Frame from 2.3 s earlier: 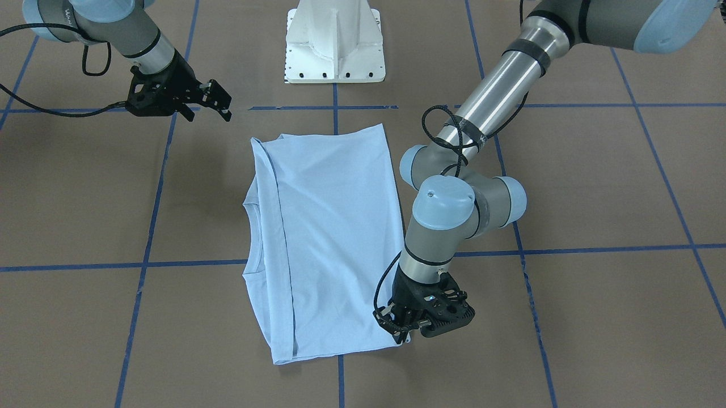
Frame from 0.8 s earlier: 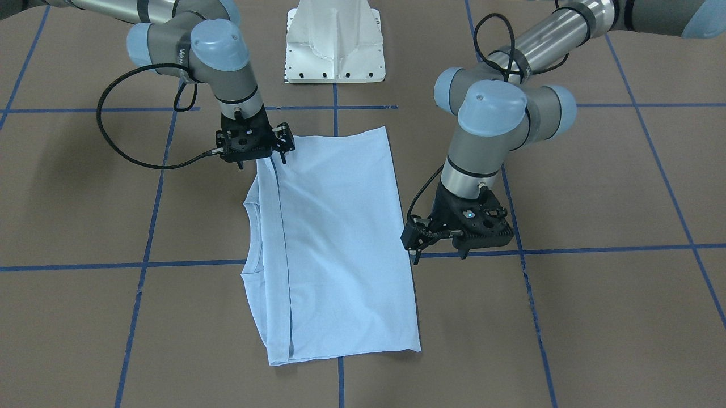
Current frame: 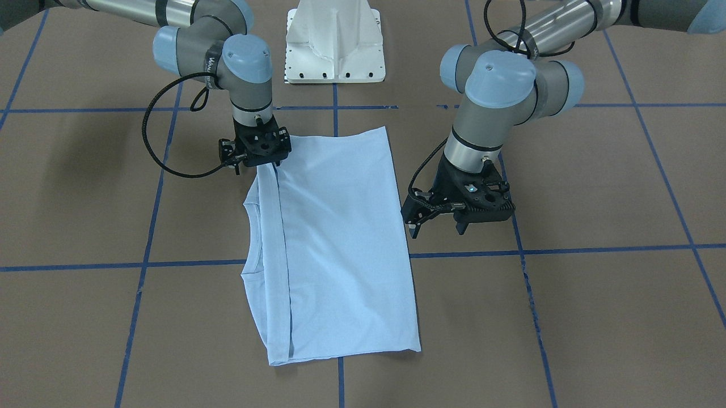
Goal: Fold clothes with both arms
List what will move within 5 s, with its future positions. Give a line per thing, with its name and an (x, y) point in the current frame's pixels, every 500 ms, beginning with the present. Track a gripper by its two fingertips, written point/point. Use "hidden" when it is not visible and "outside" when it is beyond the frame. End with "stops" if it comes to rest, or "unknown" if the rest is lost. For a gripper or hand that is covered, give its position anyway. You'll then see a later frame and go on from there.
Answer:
robot's left gripper: (457, 232)/(414, 235) (454, 231)/(411, 234) (451, 230)/(408, 232) (444, 226)/(402, 228) (440, 223)/(398, 225) (443, 209)/(403, 210) (413, 149)/(380, 154) (389, 118)/(363, 131) (392, 120)/(369, 133) (393, 123)/(373, 135) (392, 128)/(375, 137)
robot's right gripper: (276, 164)/(239, 172) (270, 165)/(234, 174) (262, 170)/(225, 179) (242, 175)/(204, 183) (230, 181)/(189, 191) (264, 190)/(223, 202) (273, 158)/(232, 169) (275, 152)/(234, 161) stops

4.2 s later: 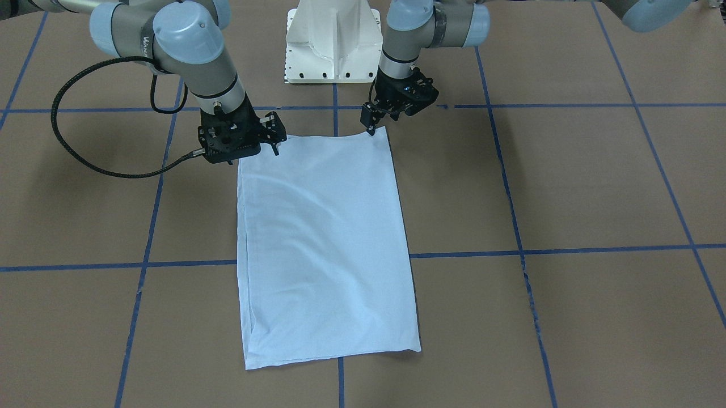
robot's left gripper: (394, 122)/(372, 135) (393, 125)/(374, 136) (391, 128)/(374, 138) (388, 131)/(374, 139) (387, 134)/(376, 141) stops
robot's right gripper: (275, 153)/(234, 161) (276, 153)/(234, 162) (274, 154)/(232, 163) (272, 155)/(230, 163) (270, 156)/(229, 164) (269, 156)/(227, 164) (272, 154)/(231, 158) (292, 139)/(255, 133) (299, 138)/(267, 127) (295, 148)/(264, 135) (293, 151)/(261, 137)

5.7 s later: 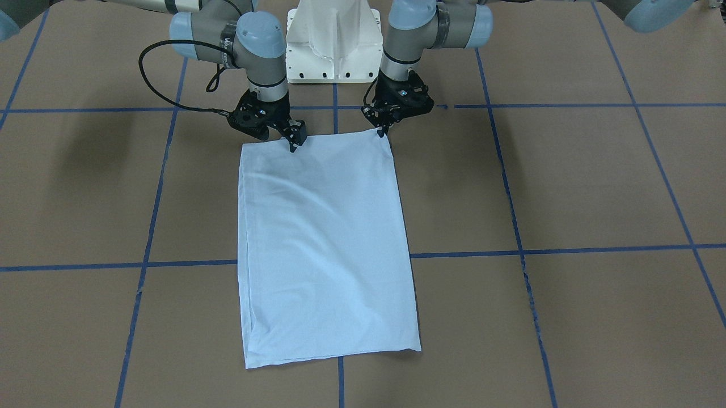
light blue shirt: (323, 249) (324, 248) (324, 247) (324, 246) (327, 209) (330, 177) (328, 188) (326, 200) (326, 215) (326, 230) (325, 232)
robot's left gripper: (382, 137)/(382, 137) (383, 137)/(382, 137) (382, 137)/(381, 137) (380, 132)/(379, 132) (393, 108)/(392, 108) (392, 70)/(391, 70) (382, 90)/(381, 90) (381, 141)/(380, 142) (387, 178)/(386, 179) (402, 247)/(401, 247) (417, 266)/(392, 277)
robot's right gripper: (290, 149)/(267, 140) (287, 148)/(272, 142) (281, 148)/(279, 147) (287, 144)/(285, 143) (295, 111)/(294, 110) (303, 75)/(301, 74) (292, 111)/(290, 111) (291, 149)/(289, 149) (285, 183)/(283, 182) (279, 253)/(275, 252) (285, 275)/(254, 265)

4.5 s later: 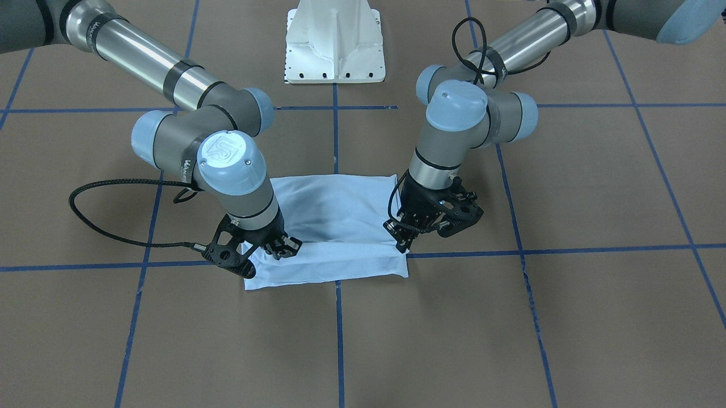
robot's left gripper: (402, 247)/(401, 248) (417, 266)/(392, 277) (433, 243)/(398, 253) (456, 217)/(422, 223) (452, 206)/(416, 209) (450, 203)/(414, 205) stops
robot's right gripper: (279, 253)/(275, 252) (285, 275)/(253, 265) (293, 256)/(250, 244) (292, 242)/(250, 236) (284, 247)/(242, 245) (287, 254)/(244, 254) (270, 272)/(225, 272) (250, 288)/(205, 289) (280, 271)/(234, 275) (290, 262)/(246, 266) (288, 273)/(245, 278)

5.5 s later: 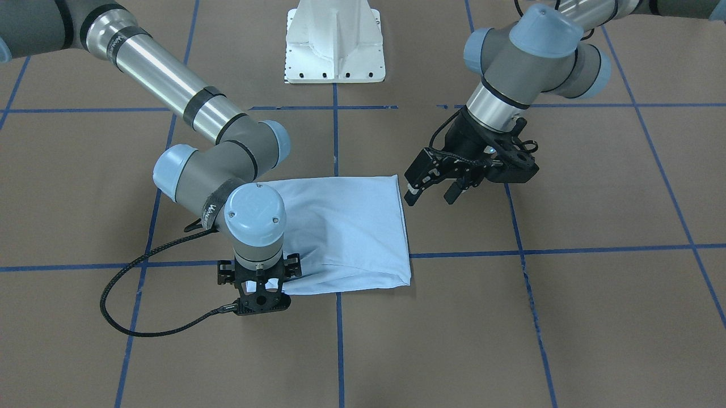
robot's left gripper: (446, 202)/(409, 203) (446, 202)/(409, 203) (445, 202)/(408, 203) (447, 198)/(410, 198) (480, 174)/(440, 174) (579, 186)/(530, 186) (711, 183)/(657, 177) outside outside outside outside
robot's right gripper: (283, 278)/(239, 283) (272, 287)/(227, 293) (251, 297)/(206, 305) (234, 308)/(185, 317) (166, 287)/(112, 295) (60, 228)/(3, 238) outside outside outside outside outside

